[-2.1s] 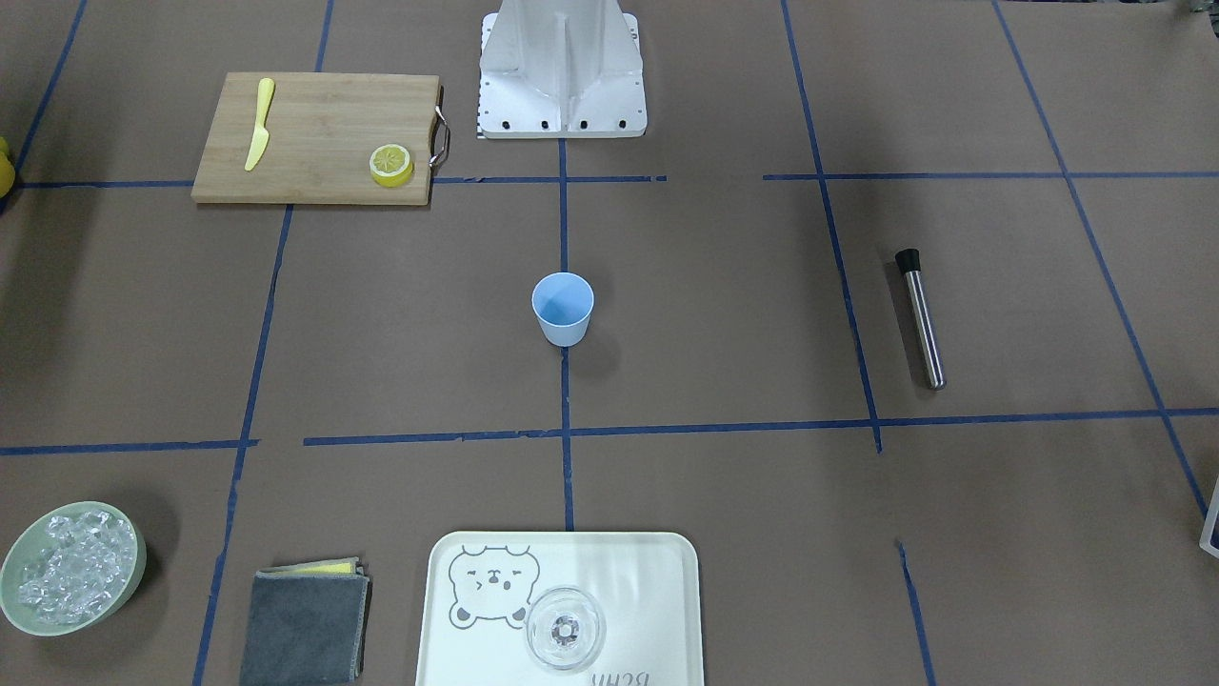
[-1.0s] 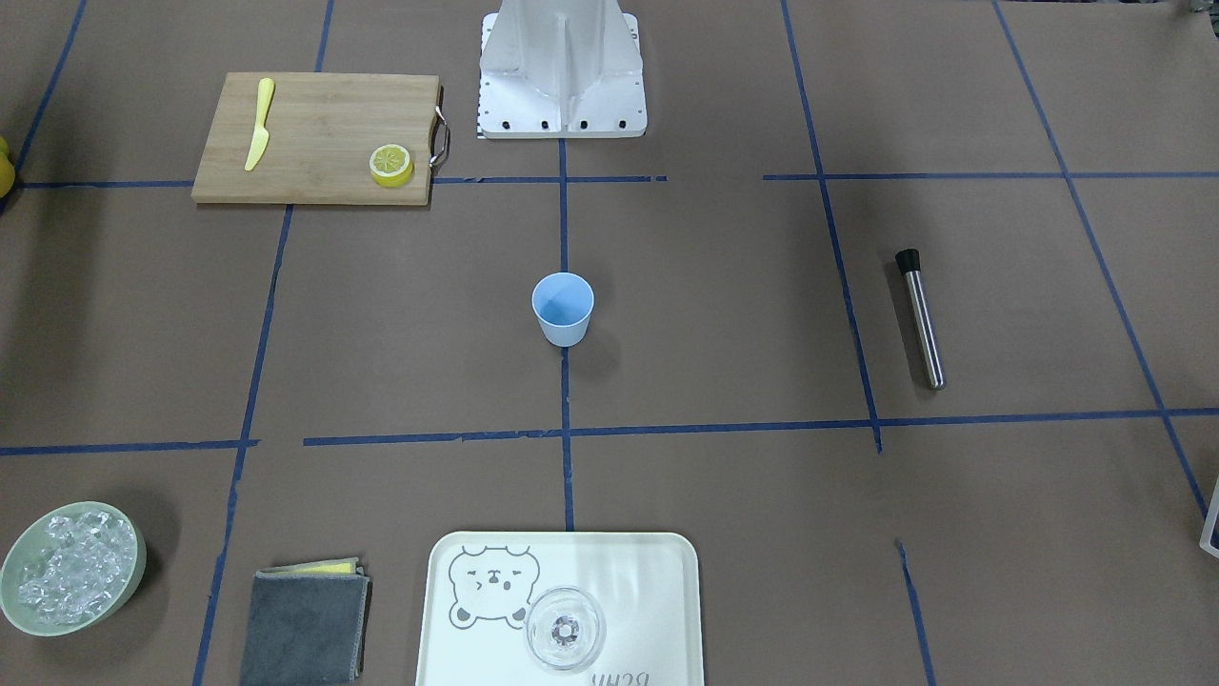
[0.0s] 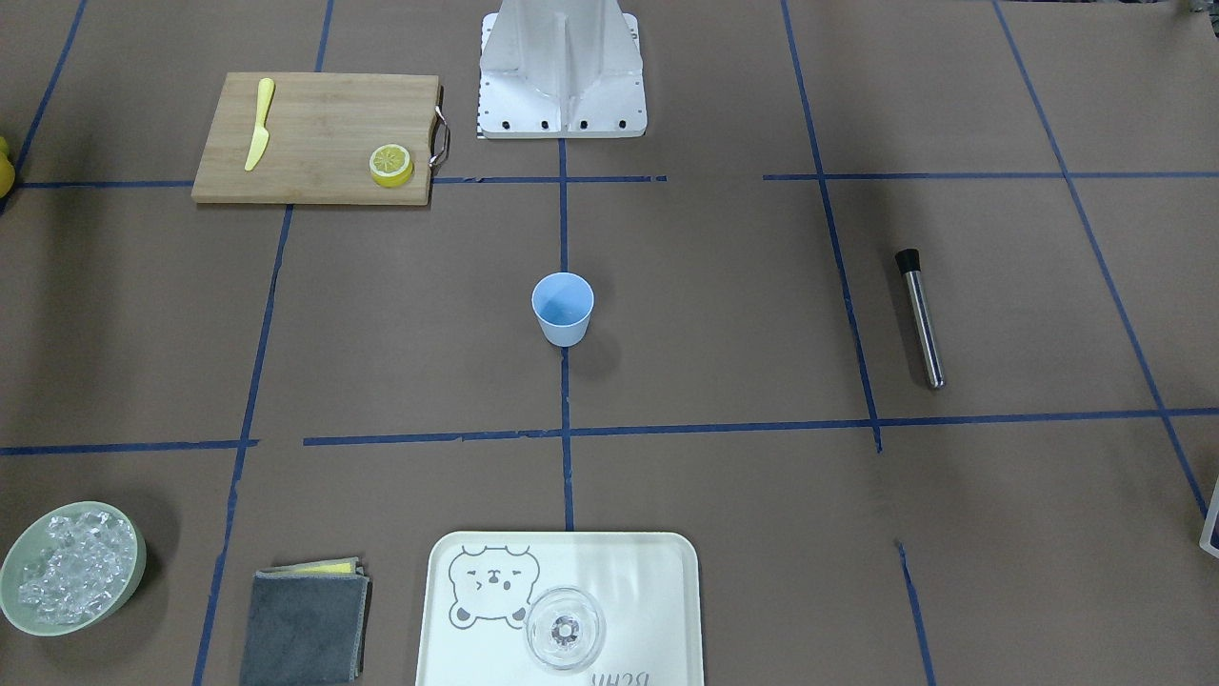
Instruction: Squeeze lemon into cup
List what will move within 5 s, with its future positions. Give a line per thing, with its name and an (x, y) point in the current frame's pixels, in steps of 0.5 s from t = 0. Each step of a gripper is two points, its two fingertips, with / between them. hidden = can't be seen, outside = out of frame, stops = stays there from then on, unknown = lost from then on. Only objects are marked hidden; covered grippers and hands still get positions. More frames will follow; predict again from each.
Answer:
robot's right gripper: outside (71, 244)/outside (274, 211)/(200, 230) (372, 183)/(306, 198) (411, 168)/(348, 174) (421, 165)/(360, 168) stops

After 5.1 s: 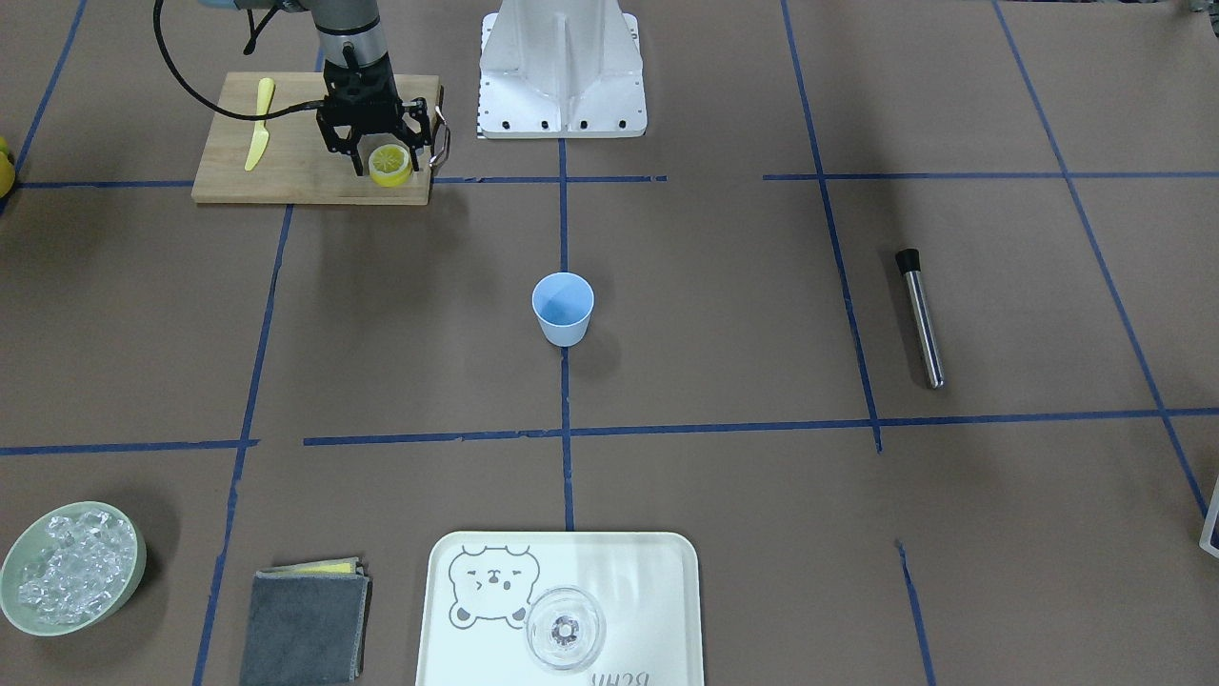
yellow lemon half: (390, 166) (389, 166) (388, 164) (388, 159) (388, 154) (394, 153) (408, 158) (427, 161) (479, 178) (524, 225) (568, 276)
robot's right gripper: (414, 169)/(362, 173) (413, 169)/(363, 173) (409, 171)/(369, 175) (409, 171)/(369, 174) (410, 167)/(370, 171) (404, 161)/(363, 165) (397, 175)/(354, 177) (453, 169)/(407, 171) (506, 186)/(457, 187) (556, 235)/(506, 235) (591, 288)/(542, 286)

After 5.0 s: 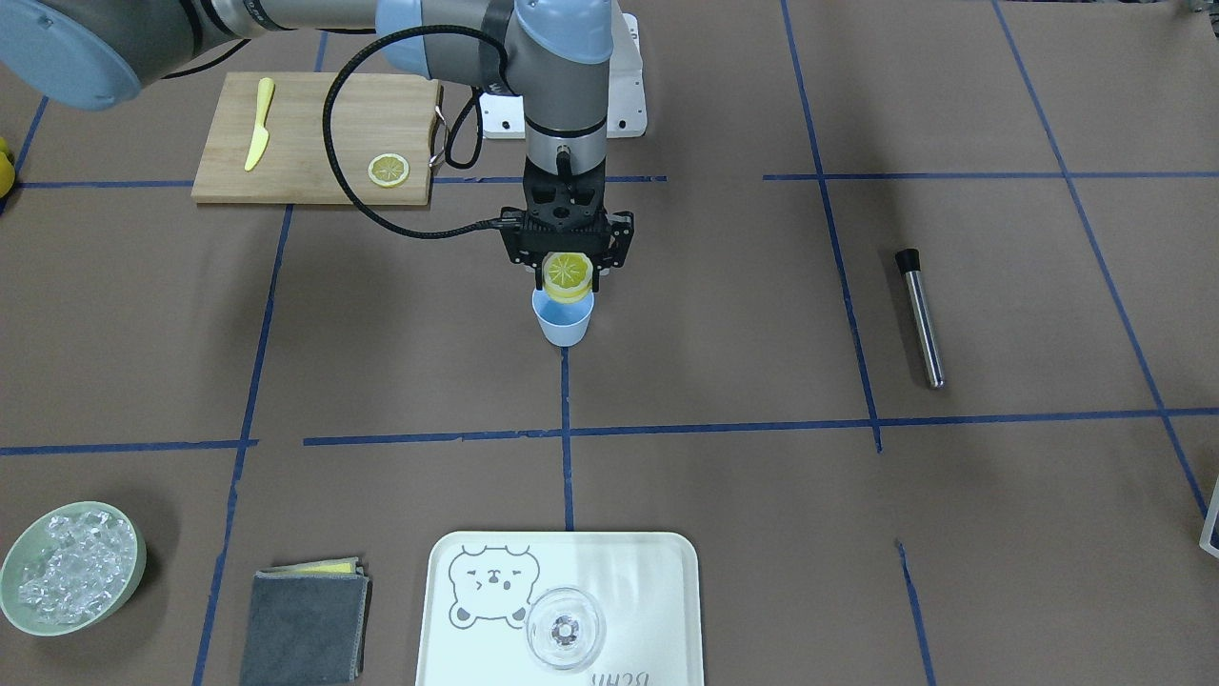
yellow lemon half: (568, 276) (563, 284) (561, 294) (564, 311) stops
robot's left gripper: outside outside outside outside outside outside outside/(1185, 264) (1151, 314)/(1087, 304) (1047, 336)/(994, 329) (973, 363)/(927, 358) (964, 370)/(916, 363)
robot's right gripper: (591, 288)/(542, 286) (585, 297)/(537, 294) (580, 295)/(538, 293) (591, 290)/(528, 287) (590, 285)/(519, 285) (426, 304)/(346, 322) (84, 326)/outside outside outside stops

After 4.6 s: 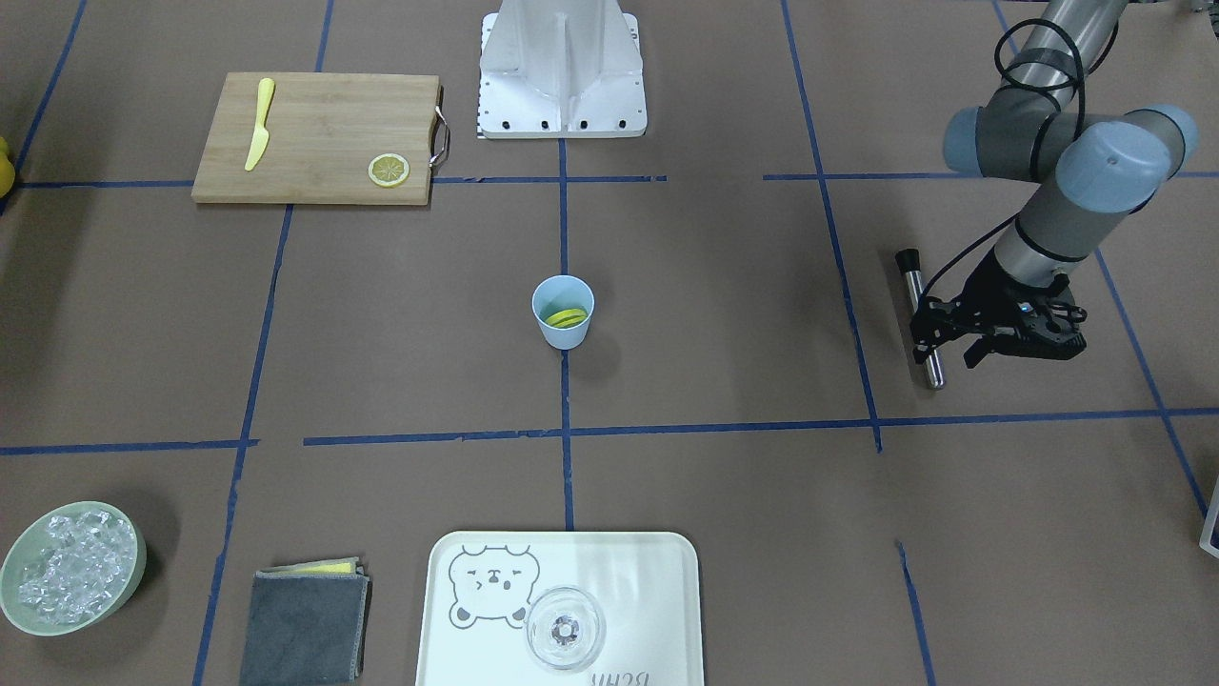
steel muddler with black tip: (922, 318) (922, 318) (922, 318) (922, 318) (922, 318) (922, 318) (925, 318) (927, 318) (925, 316) (922, 315) (890, 304)
robot's left gripper: (967, 364)/(920, 360) (964, 370)/(916, 363) (960, 369)/(914, 362) (956, 367)/(913, 361) (955, 366)/(915, 360) (955, 367)/(916, 361) (949, 366)/(917, 362) (943, 366)/(921, 363) (940, 365)/(922, 362) (936, 362)/(918, 359) (917, 343)/(897, 339)

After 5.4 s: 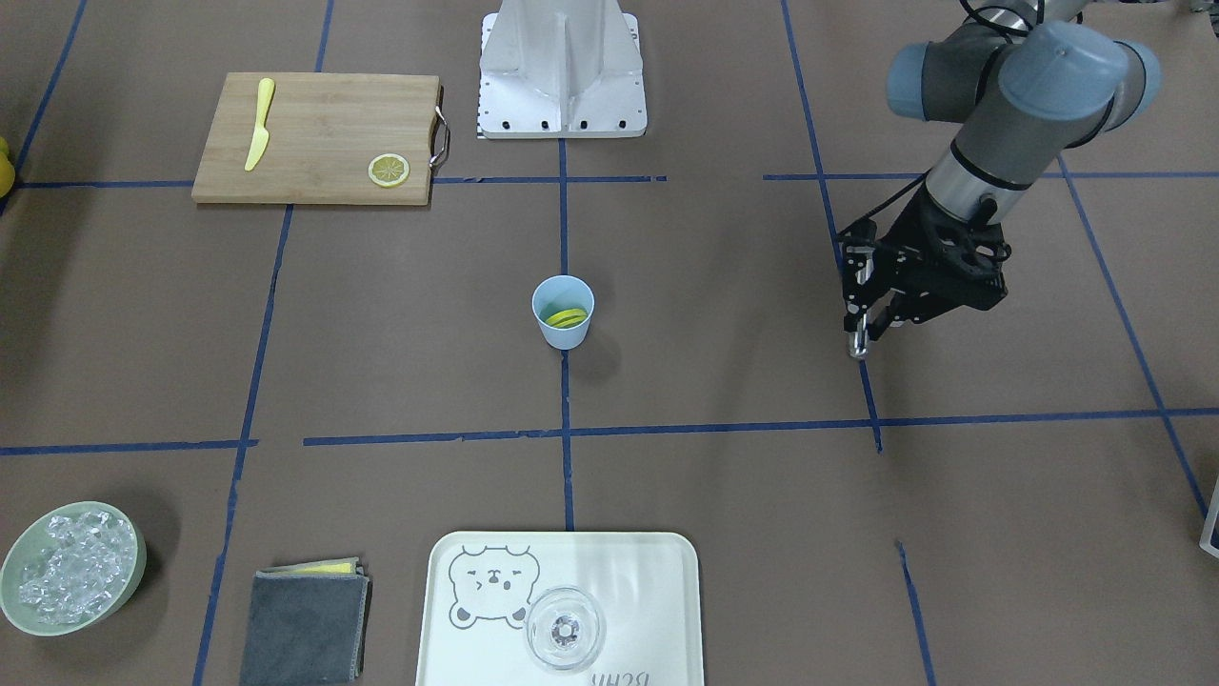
steel muddler with black tip: (859, 293) (795, 258) (731, 223) (677, 223) (627, 237) (577, 251) (569, 263) (568, 275) (568, 286) (507, 348) (446, 410)
robot's left gripper: (870, 335)/(849, 328) (789, 299)/(768, 284) (737, 237)/(719, 214) (624, 190)/(609, 164) (586, 192)/(572, 168) (584, 231)/(570, 210) (583, 260)/(569, 240) (574, 263)/(560, 244) (575, 273)/(561, 256) (566, 264)/(564, 262) (560, 245)/(559, 244)

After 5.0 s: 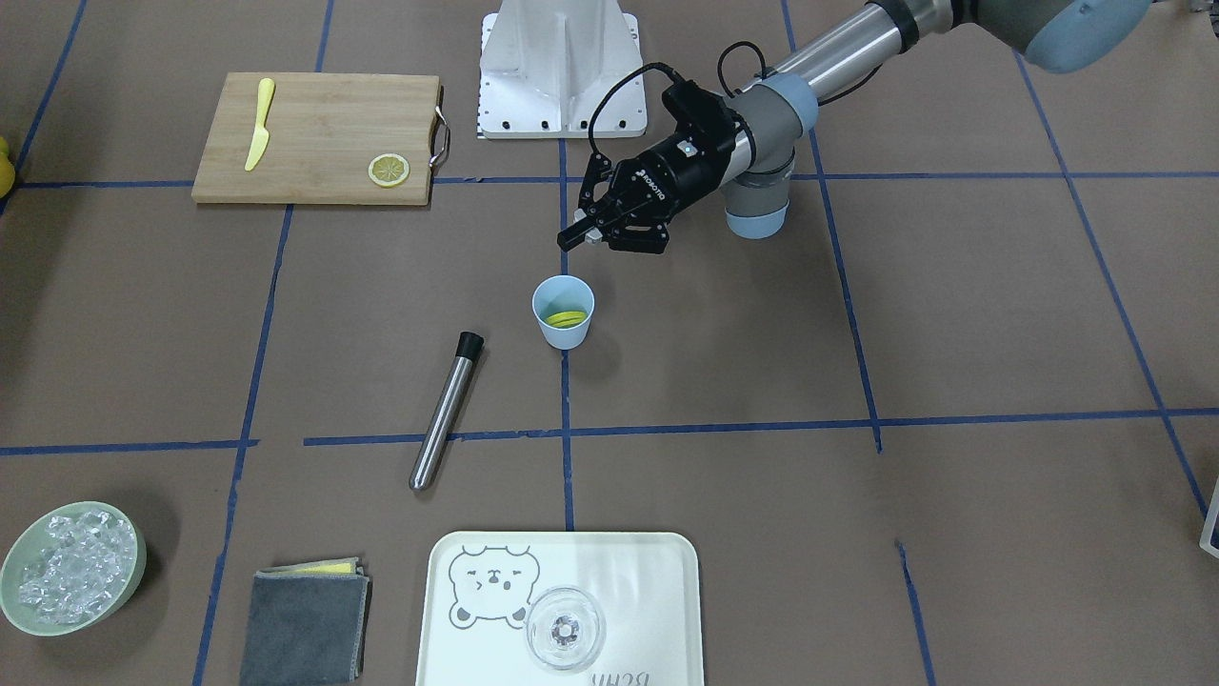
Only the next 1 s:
steel muddler with black tip: (446, 410) (420, 406) (408, 404)
robot's left gripper: (560, 245)/(559, 244) (539, 236)/(525, 220) (565, 283)/(520, 230)

